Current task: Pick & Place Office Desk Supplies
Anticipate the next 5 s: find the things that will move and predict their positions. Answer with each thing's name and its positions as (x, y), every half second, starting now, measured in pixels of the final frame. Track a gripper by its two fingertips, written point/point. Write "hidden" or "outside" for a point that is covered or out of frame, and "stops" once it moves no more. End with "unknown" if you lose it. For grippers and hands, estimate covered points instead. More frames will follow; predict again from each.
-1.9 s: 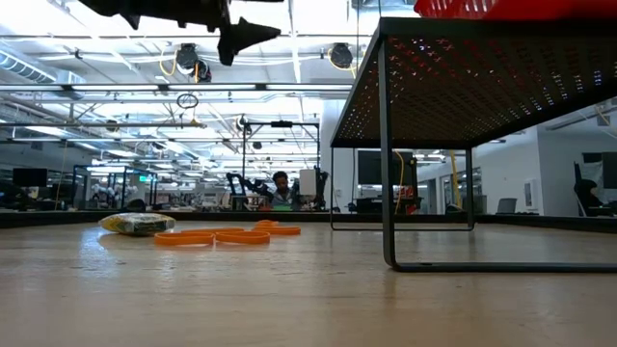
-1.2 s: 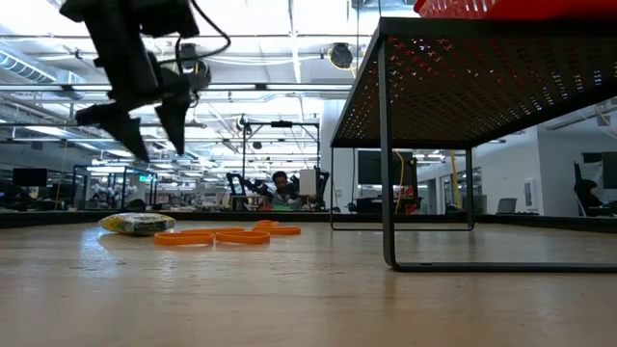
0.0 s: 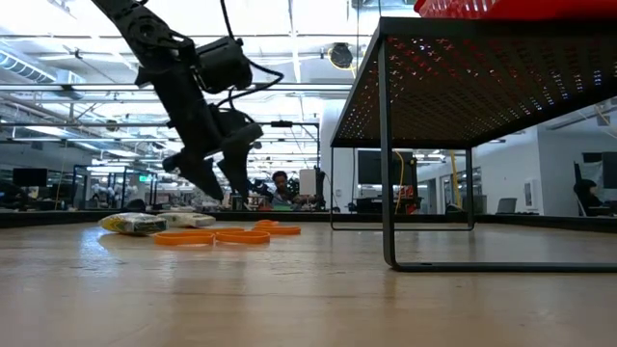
clear packet with yellow contents: (184, 220) (184, 220) (191, 221) (189, 220) (188, 200) (220, 119) (251, 38) (291, 14) (336, 28) (347, 31) (350, 34)
robot's left gripper: (224, 199)/(248, 193) (164, 205)/(186, 212) (156, 208)/(180, 208) (166, 208)/(185, 206) (166, 232)/(187, 235) (172, 229)/(182, 230) (247, 109)/(253, 98) outside (330, 46)/(333, 47) (335, 49)/(338, 52) (333, 52)/(336, 55)
robot's right gripper: outside outside outside outside outside outside outside outside (365, 5)/(361, 23) (352, 22)/(349, 43) (342, 34)/(341, 41)

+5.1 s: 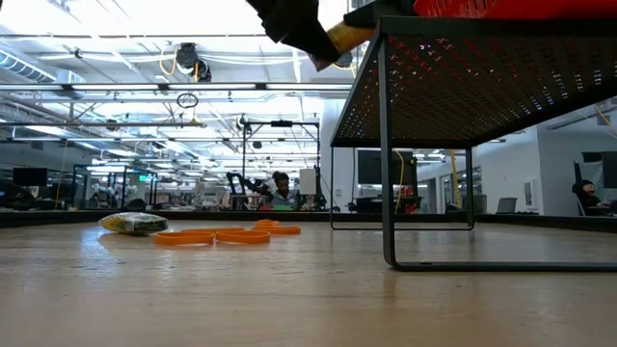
robot's left gripper: (333, 52)/(336, 56) (326, 25)/(335, 25) (270, 31)/(282, 23) (254, 48)/(268, 36) (255, 46)/(268, 33) (255, 46)/(268, 33) (255, 47)/(268, 34) (254, 50)/(268, 38) (254, 50)/(268, 38) (254, 50)/(268, 38) (234, 103)/(240, 91)
robot's right gripper: (342, 38)/(342, 42) (353, 20)/(352, 23) outside outside outside outside outside (538, 21)/(537, 22) (576, 22)/(576, 22) outside outside

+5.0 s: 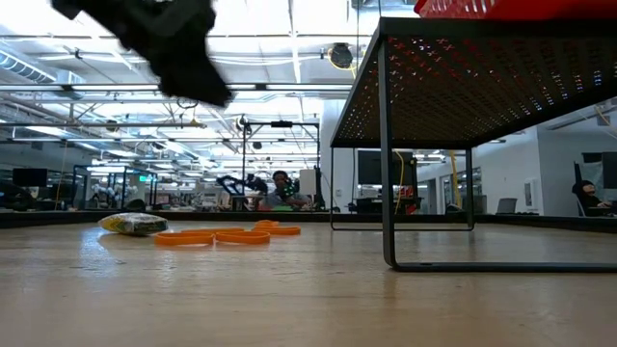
yellow and green crayon box: (134, 225) (134, 225) (134, 225) (179, 223) (179, 223) (180, 223) (192, 222) (244, 221) (244, 221) (246, 221) (277, 205)
robot's left gripper: (234, 103)/(240, 91) (170, 181)/(157, 187) (148, 217)/(127, 228) (191, 194)/(195, 204) (175, 196)/(193, 197) (136, 201)/(149, 206) (164, 231)/(176, 238) (221, 214)/(242, 209) (237, 200)/(239, 208) (233, 229)/(234, 234) (234, 199)/(237, 198)

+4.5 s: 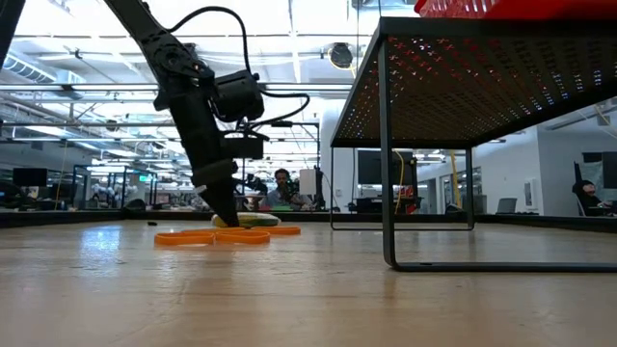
yellow and green crayon box: (246, 221) (277, 205) (308, 189) (241, 227) (241, 227) (241, 227) (244, 210) (263, 112) (306, 33) (359, 3) (359, 2)
orange rubber band: (184, 238) (184, 238) (184, 238) (173, 238) (173, 238) (173, 238) (161, 239) stops
orange rubber band: (242, 237) (242, 237) (242, 237) (227, 238) (227, 238) (227, 238) (218, 236) stops
robot's left gripper: (233, 229)/(234, 234) (234, 199)/(237, 198) (298, 55)/(299, 39) (305, 20)/(304, 9) (249, 155)/(244, 150) (245, 202)/(228, 200) (233, 238)/(218, 243) (244, 132)/(241, 132) (293, 25)/(296, 26) (346, 19)/(348, 18) (353, 12)/(355, 9)
robot's right gripper: outside outside outside outside/(395, 11) (400, 2)/(395, 14) (402, 12)/(396, 22) (402, 13)/(397, 22) outside/(391, 12) (370, 3)/(366, 19) outside/(383, 4) (389, 6)/(376, 20)

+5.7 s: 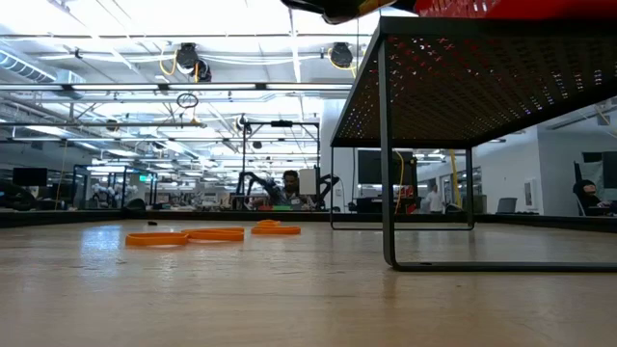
orange rubber band: (267, 225) (267, 225) (267, 225) (267, 225) (267, 225) (267, 225) (267, 225) (265, 225) (262, 225) (264, 192) (288, 88)
robot's left gripper: (352, 14)/(355, 10) outside (311, 8)/outside (312, 20)/(324, 4) (313, 19)/(325, 2) (293, 71)/(307, 60) (258, 183)/(277, 177) (266, 223)/(287, 220) (246, 234)/(261, 234) (254, 226)/(254, 226) (303, 78)/(304, 78)
robot's right gripper: (374, 12)/(369, 17) outside outside outside outside outside outside outside outside outside outside

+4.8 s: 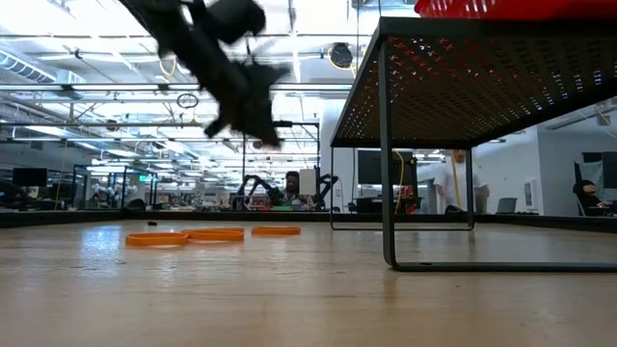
orange rubber band: (268, 144) (319, 6) (320, 4) (322, 3) (323, 2) (333, 2) (364, 3) (375, 2) (375, 2) (366, 2) hidden
robot's left gripper: (279, 150)/(279, 150) outside outside outside outside outside outside outside outside outside (315, 8)/outside
robot's right gripper: outside outside/(466, 4) (427, 1)/(422, 16) (423, 8)/(419, 22) (422, 8)/(419, 22) (423, 5)/(419, 19) (398, 11)/(395, 26) (375, 23)/(374, 36) (376, 18)/(375, 22) (375, 27)/(375, 27) (394, 48)/(394, 48)

